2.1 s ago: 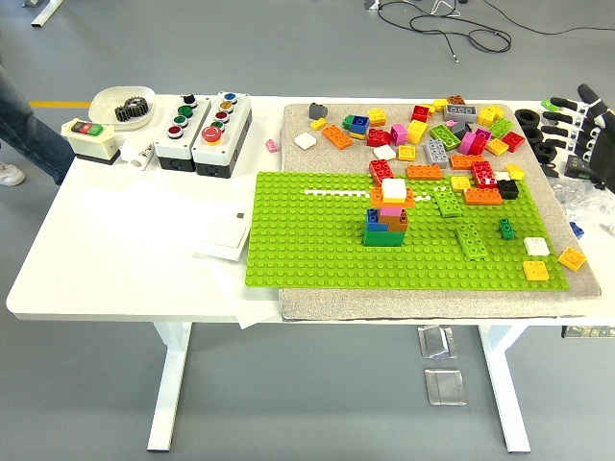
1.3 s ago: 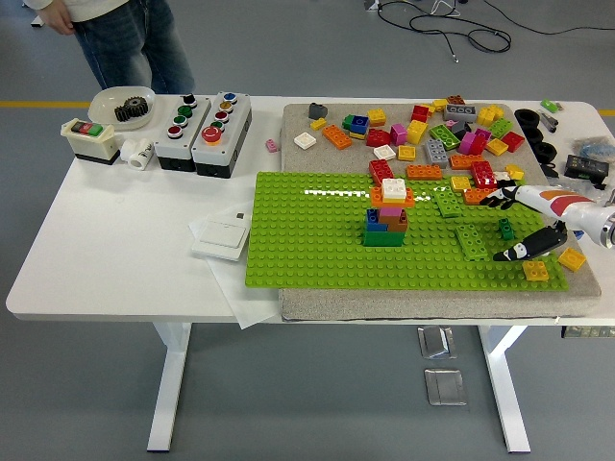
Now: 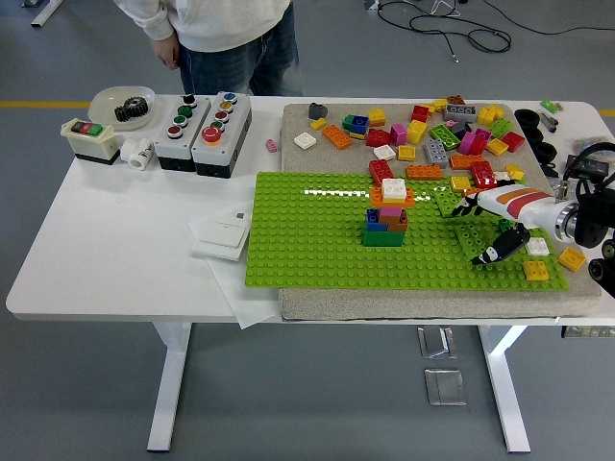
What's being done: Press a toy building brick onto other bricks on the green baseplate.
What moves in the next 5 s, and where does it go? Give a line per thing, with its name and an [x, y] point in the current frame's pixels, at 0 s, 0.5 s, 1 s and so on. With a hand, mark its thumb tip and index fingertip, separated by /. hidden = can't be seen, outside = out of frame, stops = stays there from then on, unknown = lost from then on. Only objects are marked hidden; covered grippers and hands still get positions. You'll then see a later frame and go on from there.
light green flat brick: [471, 241] [471, 241] [471, 241] [471, 241] [470, 242] [469, 241] [469, 239] [469, 238] [469, 233] [471, 220] [476, 188]
five-fingered robot hand: [472, 261]/[453, 213] [469, 263]/[450, 216] [471, 263]/[454, 220] [471, 265]/[456, 223] [469, 264]/[457, 226] [467, 259]/[458, 223] [466, 256]/[459, 221] [467, 255]/[459, 220] [467, 249]/[459, 215] [468, 235]/[461, 199] [473, 206]/[467, 168]
human hand on the left: [177, 61]/[175, 68] [250, 16]/[248, 25] [303, 34]/[305, 42] [293, 57]/[290, 65] [290, 61]/[287, 71] stops

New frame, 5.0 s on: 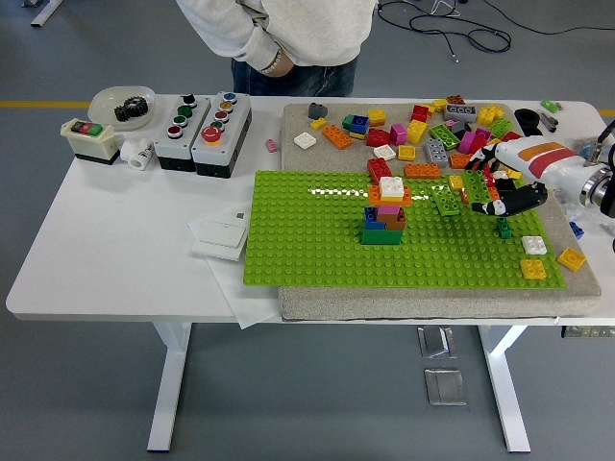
light green flat brick: [476, 188] [460, 158] [429, 157] [414, 165] [408, 171] [403, 173] [397, 174] [408, 174] [437, 206] [453, 228] [453, 228]
five-fingered robot hand: [473, 206]/[467, 168] [458, 180]/[450, 136] [428, 178]/[417, 135] [412, 184]/[402, 145] [405, 190]/[397, 152] [399, 191]/[394, 154] [392, 191]/[390, 155] [391, 192]/[389, 158] [391, 191]/[392, 161] [424, 181]/[430, 147] [480, 166]/[491, 121]
human hand on the left: [293, 63]/[290, 73] [291, 62]/[288, 72] [268, 59]/[264, 69] [236, 68]/[226, 76] [223, 93]/[198, 94] stops
human hand on the right: outside outside outside [386, 37]/[395, 45] [441, 96]/[471, 102] stops

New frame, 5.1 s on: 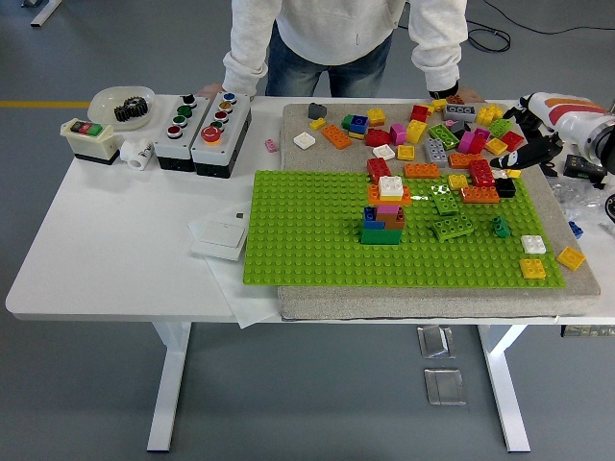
five-fingered robot hand: [491, 163]/[504, 116] [474, 206]/[497, 171] [448, 226]/[475, 190] [436, 230]/[465, 191] [428, 233]/[458, 192] [430, 233]/[462, 191] [430, 237]/[464, 194] [430, 240]/[465, 201] [430, 240]/[464, 205] stops
human hand on the left: [221, 94]/[197, 94] [234, 89]/[209, 95] [111, 6]/[107, 12] outside outside [26, 43]/[22, 50] [68, 49]/[69, 58] [66, 70]/[65, 80] stops
human hand on the right: [441, 98]/[471, 103] [412, 91]/[425, 97] [196, 83]/[209, 93] [92, 70]/[103, 82] [148, 20]/[156, 27] [182, 9]/[186, 16] [229, 23]/[234, 29] [208, 26]/[212, 34] stops

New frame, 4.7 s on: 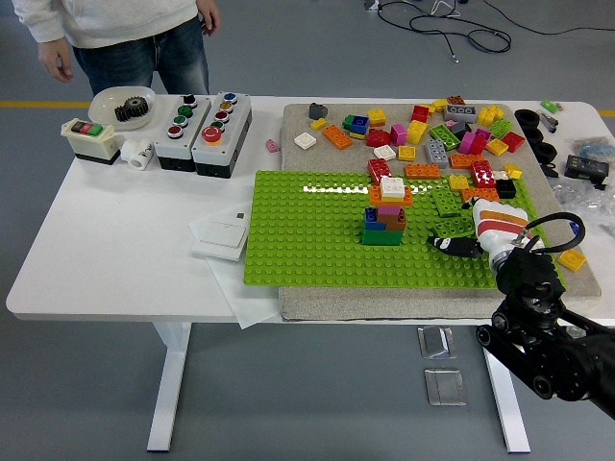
light green flat brick: [453, 228] [453, 228] [455, 230] [459, 230] [466, 234] [467, 235] [467, 235] [467, 235] [467, 233] [462, 228] [461, 228]
five-fingered robot hand: [430, 240]/[463, 206] [431, 236]/[462, 209] [431, 235]/[458, 220] [437, 236]/[460, 222] [444, 238]/[468, 226] [449, 237]/[472, 222] [454, 254]/[464, 215] [453, 245]/[461, 207] [455, 252]/[463, 220] [459, 249]/[474, 224] [466, 248]/[476, 222]
human hand on the left: [70, 72]/[69, 82] [70, 72]/[69, 82] [70, 72]/[69, 82] [75, 68]/[74, 78] [100, 57]/[97, 68] [140, 49]/[137, 61] [246, 43]/[249, 54] [423, 142]/[425, 163] [458, 226]/[455, 244] [461, 206]/[452, 227] [460, 206]/[471, 213]
human hand on the right: [204, 26]/[209, 34] [204, 26]/[209, 34] [204, 26]/[209, 35] [209, 28]/[213, 37] [232, 27]/[237, 35] [258, 22]/[262, 30] [296, 28]/[300, 36] [434, 70]/[441, 78] [485, 102]/[508, 105] stops

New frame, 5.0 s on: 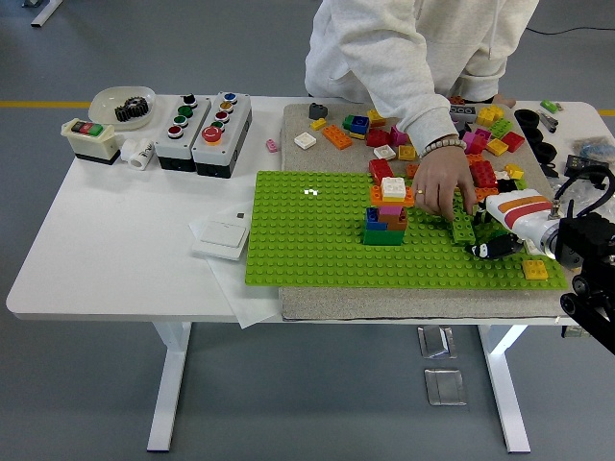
light green flat brick: [461, 228] [464, 235] [462, 235] [462, 235] [462, 235] [462, 236] [462, 238] [463, 240] stops
light green flat brick: [447, 202] hidden [446, 201] [447, 201] [447, 201] [449, 199] [454, 195] [451, 157] [447, 151] [462, 171] [465, 172]
five-fingered robot hand: [466, 248]/[476, 222] [464, 252]/[472, 203] [455, 252]/[460, 204] [450, 256]/[454, 209] [449, 257]/[449, 212] [449, 258]/[450, 217] [449, 257]/[453, 222] [450, 259]/[451, 219] [454, 260]/[451, 219] [462, 263]/[454, 220] [466, 265]/[455, 220]
human hand on the left: [460, 206]/[471, 213] [460, 211]/[475, 221] [446, 126]/[452, 128] [381, 69]/[388, 67] [443, 184]/[459, 191] [443, 181]/[462, 187] [447, 175]/[455, 183] [442, 142]/[448, 149] [441, 137]/[445, 143] [447, 151]/[453, 155] [405, 101]/[410, 97]

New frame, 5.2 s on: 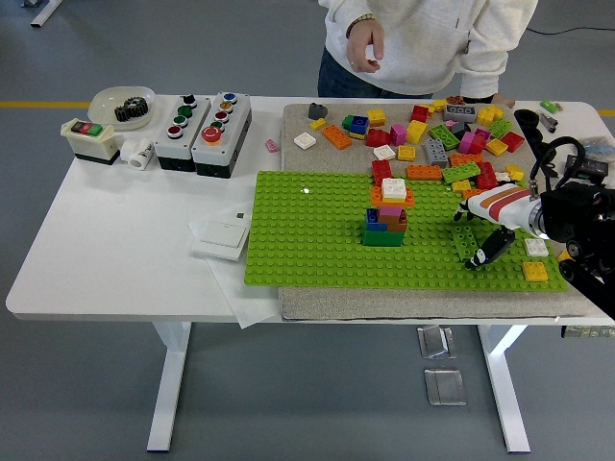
light green flat brick: [465, 243] [465, 243] [465, 244] [465, 244] [465, 245] [465, 245] [462, 242] [468, 230] [479, 198] [472, 180] [448, 177]
five-fingered robot hand: [466, 265]/[455, 220] [465, 265]/[455, 223] [464, 264]/[458, 226] [463, 264]/[459, 227] [464, 264]/[460, 228] [464, 264]/[459, 229] [461, 261]/[457, 225] [466, 249]/[463, 212] [477, 218]/[475, 179] [470, 200]/[469, 161] [445, 197]/[444, 158]
human hand on the left: [375, 67]/[380, 59] [291, 100]/[267, 97] [287, 106]/[265, 104] stops

